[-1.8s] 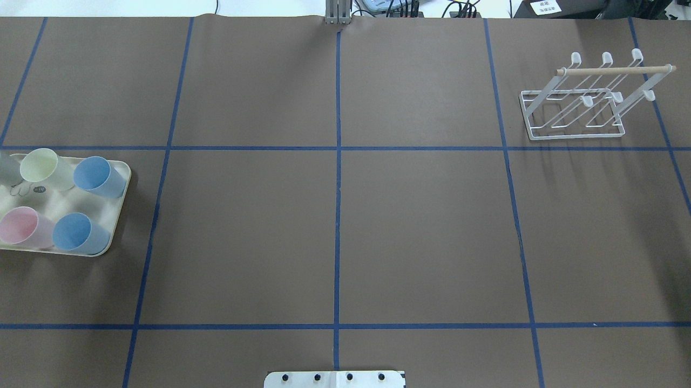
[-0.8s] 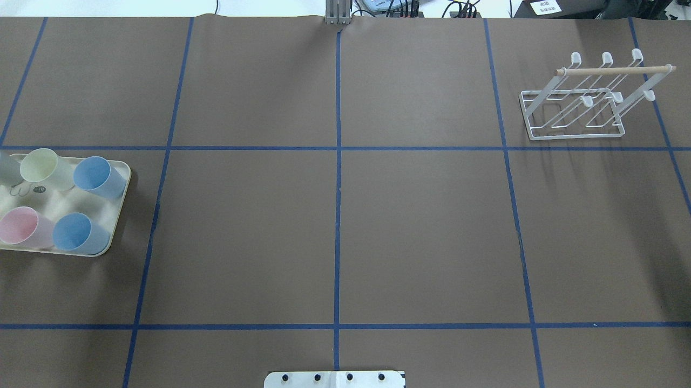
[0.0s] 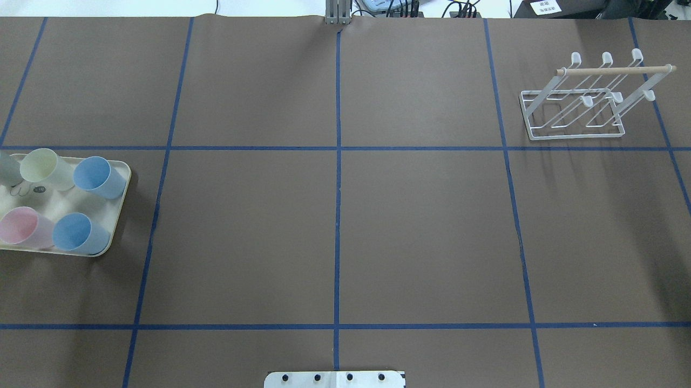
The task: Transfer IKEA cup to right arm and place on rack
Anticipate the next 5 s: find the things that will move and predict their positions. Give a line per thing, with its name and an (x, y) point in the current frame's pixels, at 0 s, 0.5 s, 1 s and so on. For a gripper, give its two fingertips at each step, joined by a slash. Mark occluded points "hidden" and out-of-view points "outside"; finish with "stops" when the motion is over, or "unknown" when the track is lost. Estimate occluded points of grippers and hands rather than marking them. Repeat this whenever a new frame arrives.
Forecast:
yellow plastic cup: hidden hidden hidden hidden (0, 212) hidden (27, 119) (129, 100) (242, 111) (281, 112) (310, 113)
robot's left gripper: outside outside outside outside outside outside outside (107, 111)/(107, 111) (222, 122)/(223, 121) (294, 128)/(295, 127) (316, 127)/(316, 125)
robot's right gripper: outside outside outside outside outside (661, 186)/outside (605, 158)/(636, 160) (527, 132)/(558, 139) (449, 122)/(481, 138) (414, 117)/(437, 143) (407, 102)/(414, 140)

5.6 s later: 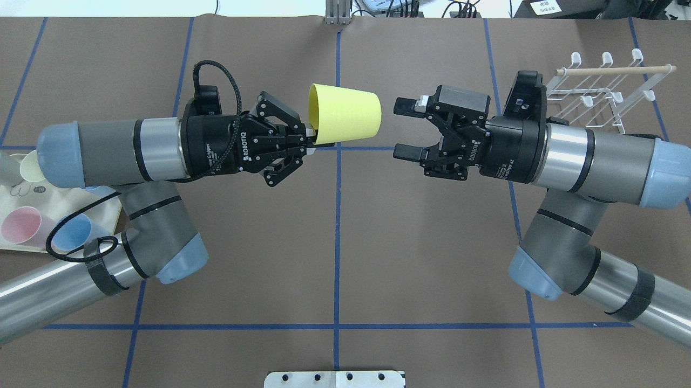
yellow plastic cup: (344, 113) (354, 129) (353, 136) (351, 136) (376, 130) (438, 115) (530, 103) (599, 95) (610, 99) (621, 103) (620, 104)
robot's left gripper: (331, 137)/(331, 136) (346, 156)/(346, 155) (347, 161)/(347, 160) (350, 176)/(348, 149) (327, 187)/(320, 132) (269, 152)/(257, 99) (200, 129)/(192, 82) (176, 130)/(181, 93) (168, 128)/(175, 91) stops
robot's right gripper: (396, 107)/(395, 148) (379, 112)/(379, 153) (371, 117)/(371, 156) (365, 122)/(366, 151) (385, 117)/(382, 145) (455, 99)/(447, 127) (547, 81)/(545, 100) (623, 86)/(633, 94) (638, 95)/(653, 99) (626, 97)/(644, 101) (622, 99)/(643, 101)

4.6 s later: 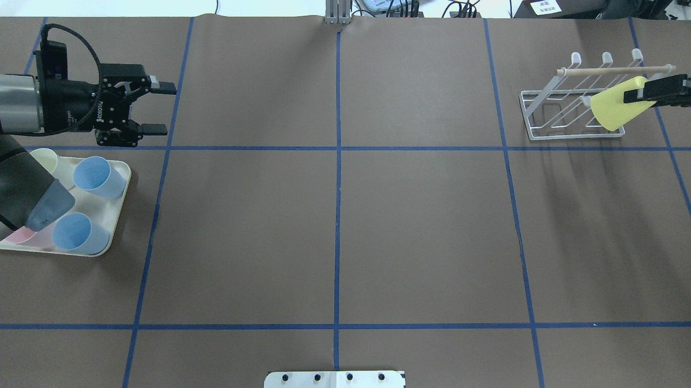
yellow plastic cup: (621, 103) (618, 103) (610, 97) (601, 102) (590, 106) (576, 108) stops
robot's left gripper: (168, 128)/(176, 91) (168, 128)/(176, 91) (167, 128)/(175, 92) (167, 128)/(175, 91) (167, 128)/(175, 92) (166, 129)/(174, 92) (146, 127)/(156, 94) (77, 138)/(95, 118) outside/(14, 117) outside outside
robot's right gripper: (625, 97)/(644, 101) (621, 99)/(641, 101) (610, 92)/(631, 93) (601, 97)/(623, 97) (597, 100)/(620, 100) (591, 100)/(625, 99) (591, 100)/(624, 99) (598, 104)/(630, 103) (598, 106)/(630, 105) (599, 108)/(631, 108) (601, 111)/(632, 110)

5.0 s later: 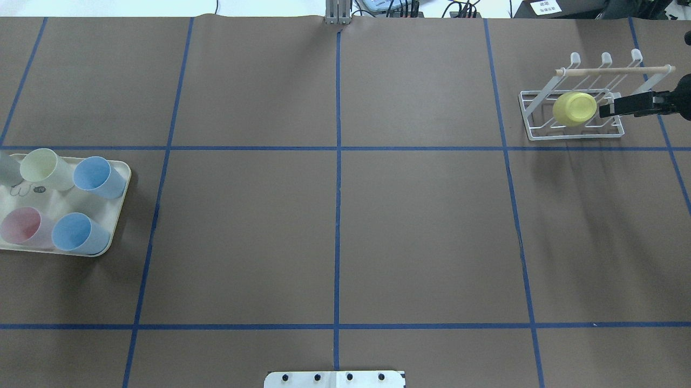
grey plastic cup: (5, 169) (5, 169) (5, 173) (2, 166) (0, 149) (17, 122) (96, 110) (245, 129) (317, 145) (360, 158) (395, 169)
robot's left gripper: outside outside outside outside outside outside (69, 106)/(70, 105) (231, 140)/(232, 139) (320, 163)/(320, 161) (356, 180)/(356, 179) (375, 192)/(375, 190)
robot's right gripper: (601, 112)/(633, 111) (602, 127)/(632, 126) (599, 133)/(630, 133) (598, 133)/(629, 132) (594, 127)/(625, 127) (579, 114)/(609, 121) (565, 103)/(588, 119) (550, 98)/(566, 118) (528, 90)/(537, 117) (499, 107)/(498, 137) (475, 109)/(469, 145)

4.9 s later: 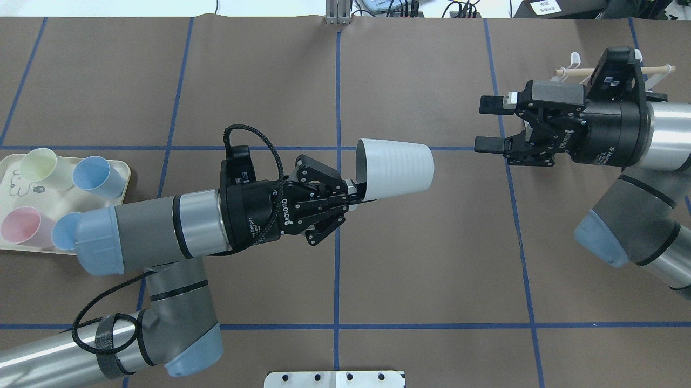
grey plastic cup: (394, 169) (399, 171) (404, 172) (409, 173) (412, 177) (415, 181) (414, 182) (417, 179) (469, 141) (534, 113) (592, 101)
robot's left gripper: (374, 191)/(374, 189) (379, 191)/(379, 189) (384, 192)/(384, 190) (388, 196)/(388, 194) (392, 203)/(392, 201) (393, 204)/(393, 202) (393, 206)/(393, 203) (380, 210)/(381, 173) (327, 165)/(329, 116) (256, 122)/(275, 85) (160, 77)/(187, 50)
robot's right gripper: (479, 107)/(474, 142) (458, 129)/(449, 163) (443, 144)/(434, 178) (442, 148)/(432, 182) (439, 153)/(428, 186) (433, 154)/(422, 187) (424, 159)/(416, 184) (427, 155)/(419, 180) (463, 121)/(455, 143) (550, 92)/(552, 105) (634, 71)/(645, 79)

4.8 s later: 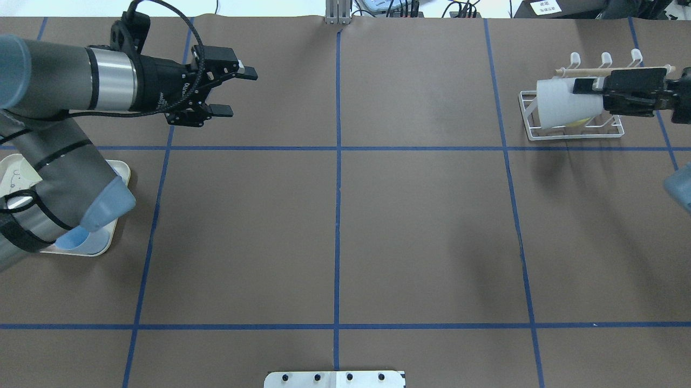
grey plastic cup: (571, 102) (614, 99) (658, 95) (681, 91) (671, 91) (655, 92) (639, 92) (634, 91) (631, 95) (623, 101) (606, 111)
robot's left gripper: (207, 97)/(231, 66) (126, 65)/(157, 43) (83, 67)/(117, 51) (50, 73)/(87, 62) (33, 76)/(72, 68) (29, 80)/(68, 72) (29, 81)/(68, 72) (29, 81)/(68, 72) (29, 81)/(68, 73) (28, 81)/(68, 73) (22, 87)/(62, 80)
robot's right gripper: (597, 79)/(603, 90) (655, 74)/(670, 79) (689, 81)/outside outside (668, 80)/outside (644, 80)/(670, 73) (629, 84)/(654, 77) (622, 81)/(648, 73) (620, 86)/(646, 79) (610, 90)/(639, 81) (604, 84)/(639, 73)

